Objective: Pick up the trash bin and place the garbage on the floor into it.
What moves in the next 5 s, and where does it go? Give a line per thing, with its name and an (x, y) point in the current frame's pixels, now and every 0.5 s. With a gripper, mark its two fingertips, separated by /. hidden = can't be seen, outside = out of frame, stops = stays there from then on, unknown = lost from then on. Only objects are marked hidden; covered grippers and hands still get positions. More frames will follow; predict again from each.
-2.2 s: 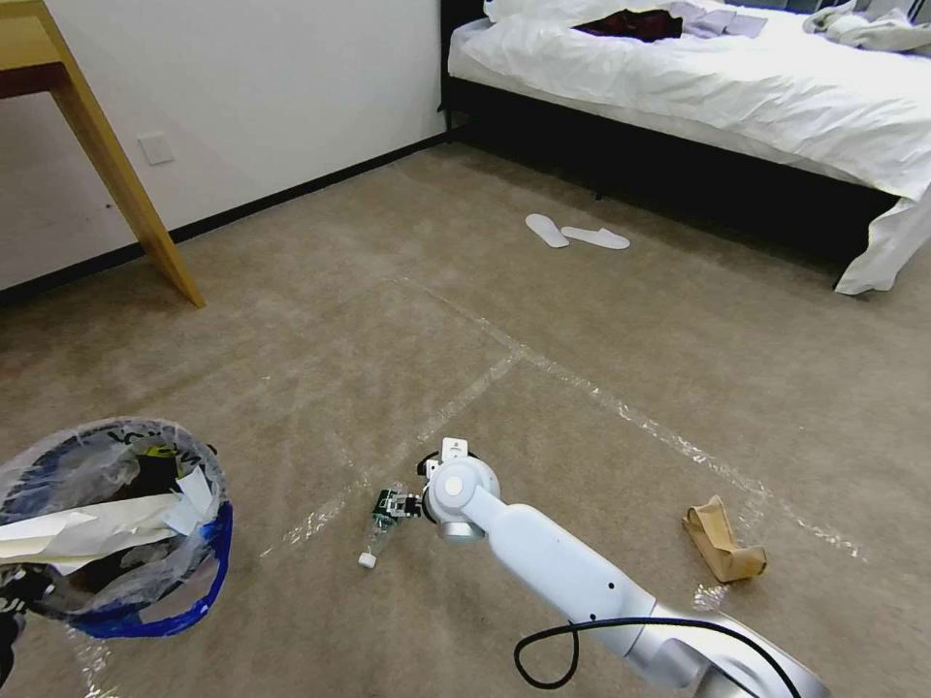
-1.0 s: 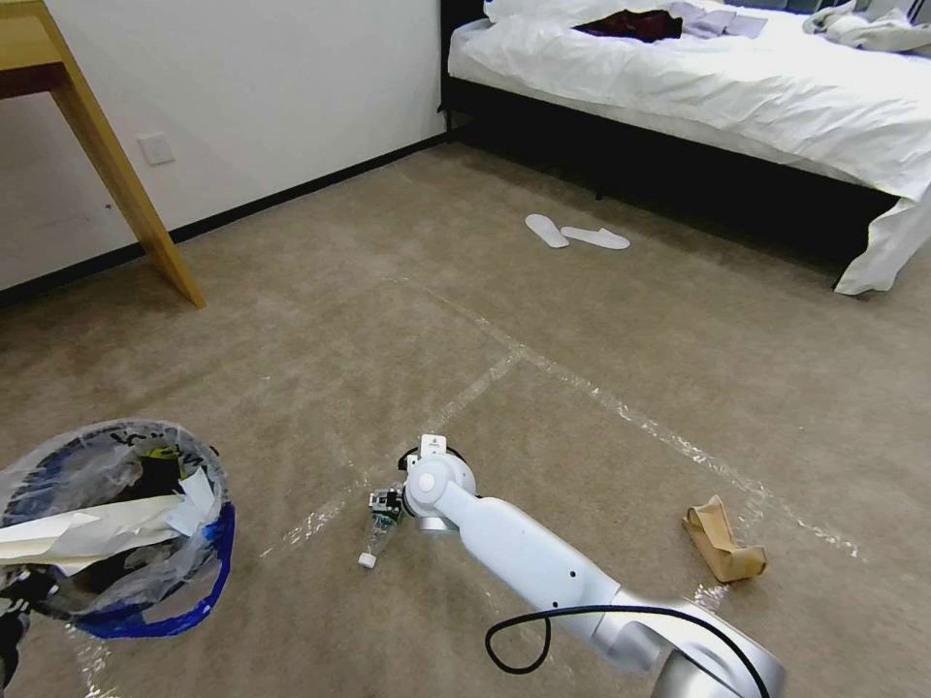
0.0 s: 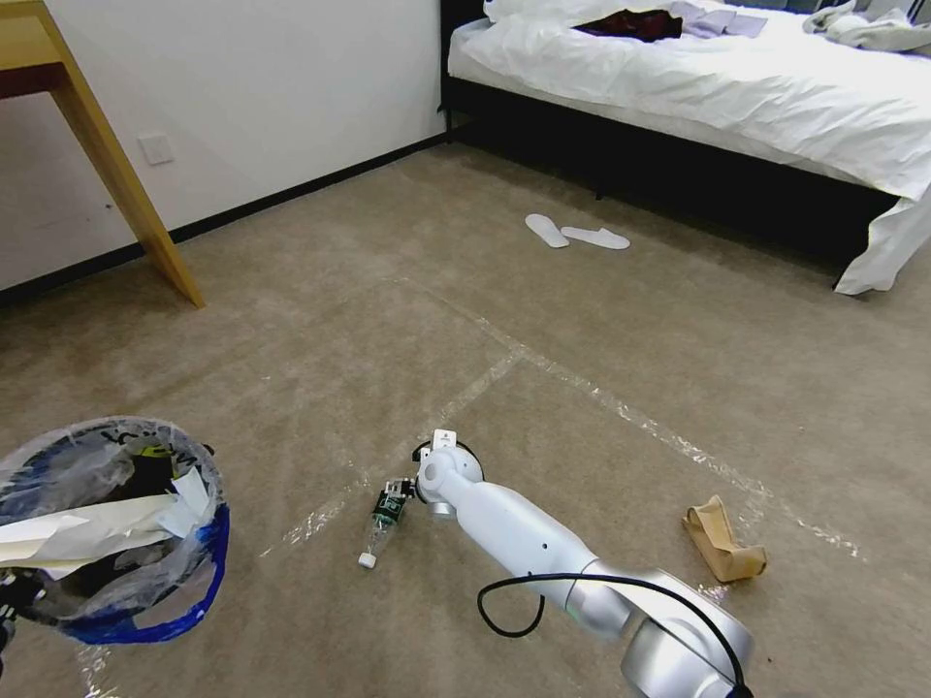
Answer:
trash bin with plastic liner: (109, 526) (113, 523) (113, 523) (113, 523) (113, 523) (116, 524) (118, 525) (119, 526) (119, 528) (131, 525) (145, 522)
plastic bottle with green label: (384, 522) (384, 522) (384, 522) (384, 522) (384, 522) (384, 523) (384, 523) (370, 516) (347, 504) (379, 444) (318, 414)
folded white paper: (83, 532) (87, 528) (87, 528) (87, 528) (87, 528) (90, 528) (92, 529) (93, 530) (92, 532) (102, 530) (116, 528)
robot's left gripper: (32, 557)/(32, 556) (38, 553)/(39, 553) (38, 555)/(38, 554) (38, 554)/(38, 554) (34, 554)/(35, 553) (34, 556)/(35, 556) (37, 553)/(37, 552) (42, 550)/(43, 550) (38, 556)/(39, 556) (56, 552)/(56, 551) (87, 549)/(88, 549)
robot's right gripper: (439, 495)/(394, 488) (439, 501)/(393, 494) (425, 505)/(379, 498) (423, 500)/(377, 493) (417, 501)/(373, 492) (418, 503)/(378, 495) (402, 503)/(385, 500) (393, 504)/(389, 503) (365, 486)/(361, 486) (390, 437)/(386, 437) (382, 309)/(377, 309)

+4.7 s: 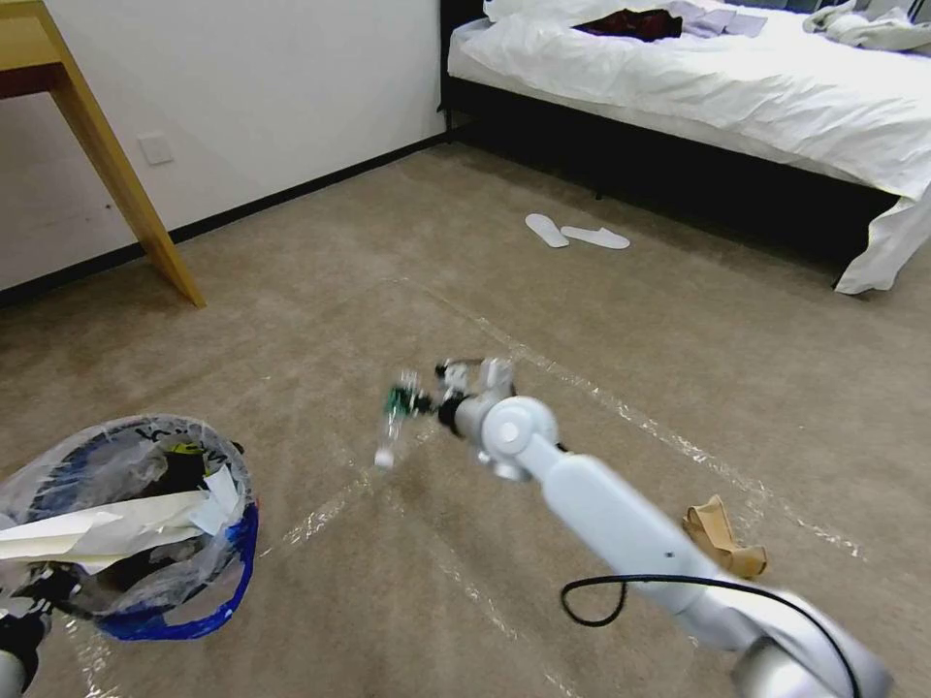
trash bin with plastic liner: (137, 523) (151, 520) (166, 517) (169, 517) (171, 518) (174, 519) (176, 519) (173, 520) stops
plastic bottle with green label: (397, 414) (266, 413) (134, 412) (140, 435) (160, 444) (174, 448) (185, 452) (189, 460) (192, 468) stops
folded white paper: (108, 529) (121, 527) (134, 524) (137, 522) (139, 522) (141, 523) (142, 524) (141, 526) (139, 528) stops
robot's left gripper: (70, 550)/(70, 550) (93, 549)/(93, 549) (110, 541)/(110, 541) (110, 537)/(110, 537) (111, 534)/(112, 534) (117, 536)/(117, 536) (117, 540)/(117, 540) (115, 541)/(115, 541) (111, 544)/(111, 544) stops
robot's right gripper: (411, 396)/(407, 395) (320, 273)/(315, 273) (126, 374)/(118, 377) (166, 407)/(160, 411) (177, 439)/(171, 444) (192, 424)/(186, 429) (194, 430)/(189, 435) (203, 428)/(176, 455) (211, 412)/(149, 473) (192, 378)/(111, 439) (202, 301)/(109, 345)

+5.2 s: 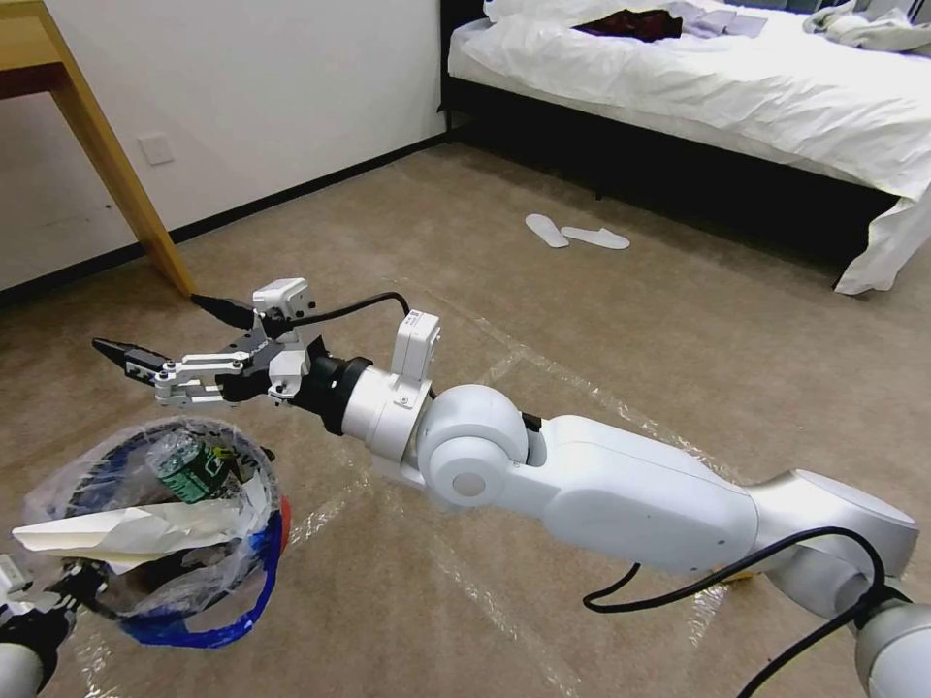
trash bin with plastic liner: (167, 525) (164, 519) (161, 513) (160, 505) (162, 501) (164, 497) (159, 497) (159, 501) (161, 508) (170, 514) (168, 517)
plastic bottle with green label: (196, 474) (195, 468) (194, 462) (194, 453) (199, 450) (205, 448) (202, 449) (203, 452) (206, 459) (214, 467) (213, 472)
folded white paper: (132, 531) (127, 525) (122, 518) (120, 512) (123, 507) (126, 503) (121, 504) (122, 507) (127, 514) (140, 519) (139, 523)
robot's left gripper: (105, 548)/(105, 547) (103, 546)/(103, 545) (93, 533)/(94, 533) (93, 524)/(93, 523) (100, 516)/(100, 516) (97, 517)/(98, 517) (92, 520)/(92, 520) (94, 522)/(95, 522) (101, 527)/(101, 527) (114, 531)/(114, 530) (111, 536)/(112, 535)
robot's right gripper: (202, 299)/(108, 342) (243, 223)/(149, 244) (591, 96)/(528, 90) (854, 152)/(760, 155) (903, 256)/(801, 252) (870, 286)/(775, 282) (836, 299)/(748, 295) (878, 312)/(790, 299) (854, 465)/(782, 430) (842, 580)/(779, 523) (808, 606)/(759, 546)

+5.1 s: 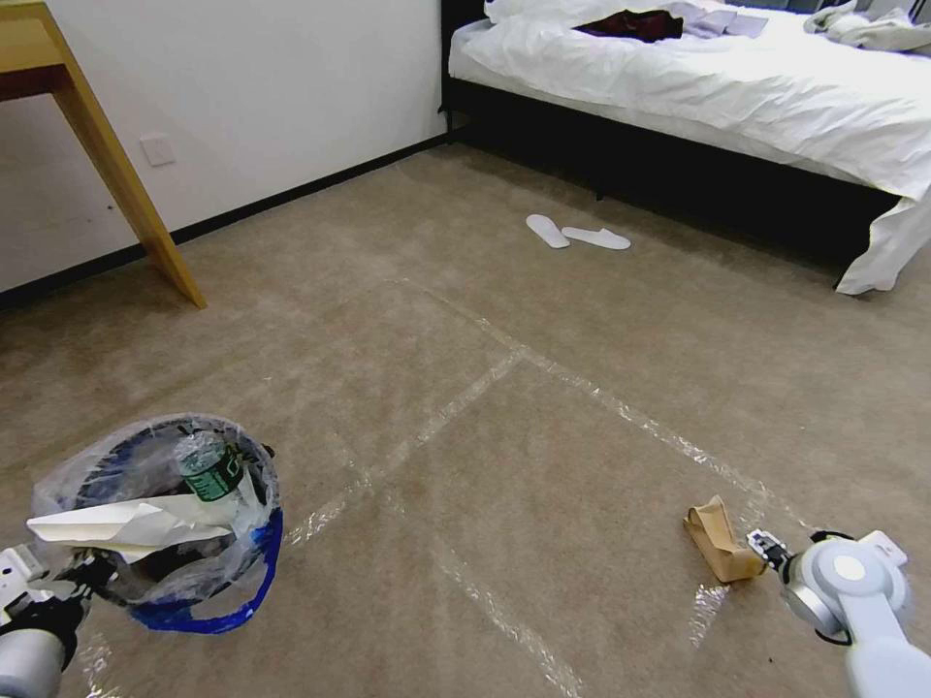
trash bin with plastic liner: (167, 518) (160, 522) (161, 522) (163, 522) (169, 522) (177, 522) (178, 520) (180, 517) (183, 516) stops
plastic bottle with green label: (212, 473) (208, 474) (209, 474) (211, 474) (217, 473) (225, 473) (226, 469) hidden (234, 462) stops
brown paper bag: (723, 542) (723, 542) (720, 541) (716, 540) (672, 401) (618, 227) (341, 384) (159, 513) (112, 563) (155, 533) (161, 531)
folded white paper: (138, 523) (128, 529) (129, 529) (131, 529) (138, 529) (147, 529) (148, 526) (149, 521) (153, 518) (161, 513) (164, 512)
robot's left gripper: (108, 537)/(109, 537) (99, 543)/(99, 542) (98, 545)/(98, 545) (103, 542)/(103, 542) (107, 543)/(107, 543) (119, 541)/(119, 541) (119, 538)/(119, 537) (121, 532)/(121, 532) (125, 529)/(125, 528) stops
robot's right gripper: (805, 601)/(757, 543) (772, 599)/(731, 544) (761, 579)/(729, 534) (739, 564)/(729, 550) (757, 477)/(757, 477) (638, 252)/(638, 252) (338, 288)/(337, 288) (221, 490)/(220, 490) (176, 522)/(176, 523) (212, 497)/(212, 498) (215, 500)/(215, 500)

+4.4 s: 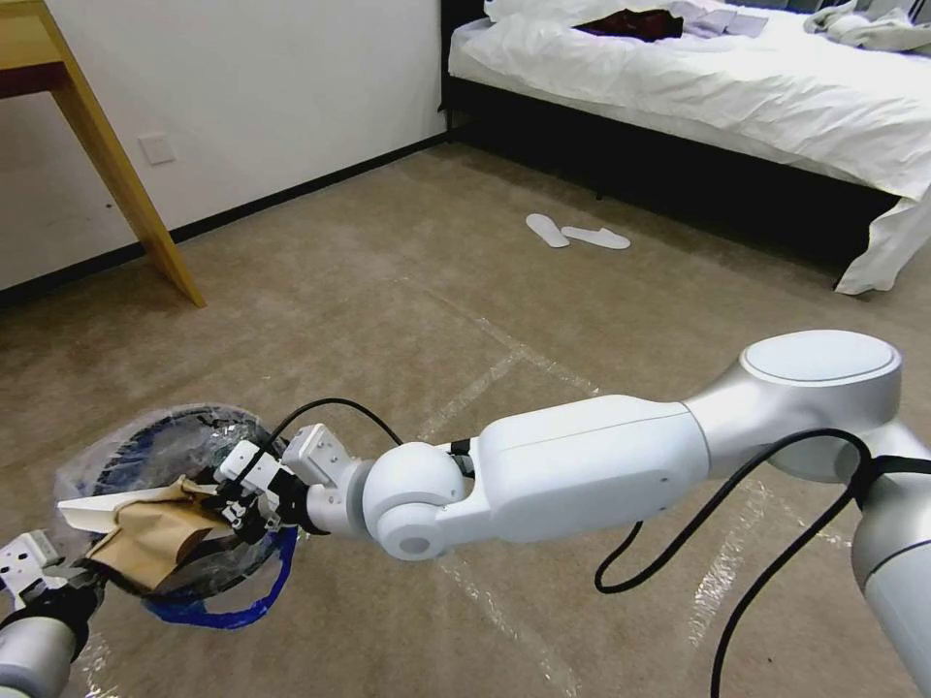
trash bin with plastic liner: (186, 513) (189, 513) (191, 513) (196, 518) (200, 522) (199, 522) (191, 523) (177, 529) stops
plastic bottle with green label: (237, 461) (238, 463) (239, 465) hidden (245, 474) (248, 474) (242, 476) (233, 480) stops
brown paper bag: (154, 534) (160, 531) (168, 532) (179, 538) (203, 553) (202, 556) (193, 553) (180, 557) stops
folded white paper: (160, 513) (163, 512) (166, 512) (170, 514) (170, 521) (169, 522) (161, 523) (147, 531) stops
robot's left gripper: (128, 524)/(128, 524) (129, 525)/(129, 525) (131, 525)/(131, 525) (133, 527)/(134, 527) (138, 532)/(139, 532) (140, 538)/(140, 538) (130, 538)/(130, 538) (116, 545)/(117, 545) (111, 549)/(111, 548) (113, 544)/(114, 544) (116, 543)/(117, 543)
robot's right gripper: (210, 500)/(210, 500) (217, 501)/(217, 501) (225, 477)/(204, 504) (254, 448)/(202, 512) (261, 432)/(204, 498) (248, 396)/(183, 456) (327, 228)/(249, 244) (711, 99)/(647, 81) (894, 240)/(799, 232) (865, 341)/(770, 332) (806, 372)/(721, 364)

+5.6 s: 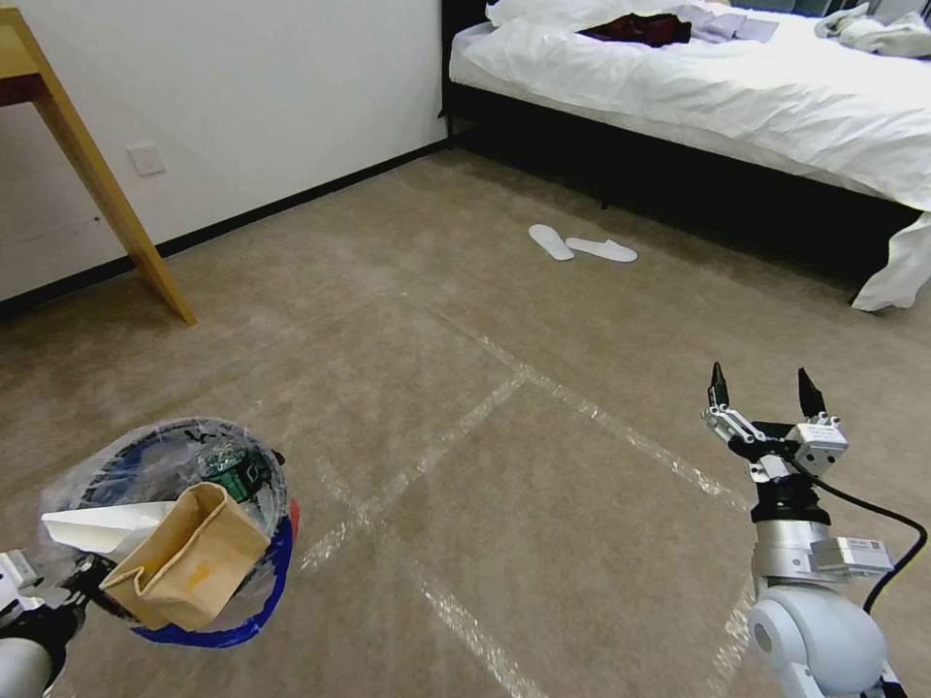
robot's right gripper: (805, 374)/(720, 367) (799, 377)/(714, 371) (801, 380)/(715, 374) (808, 379)/(720, 374) (801, 380)/(715, 375) (787, 386)/(703, 381) (780, 388)/(697, 384) (776, 388)/(693, 384) stops

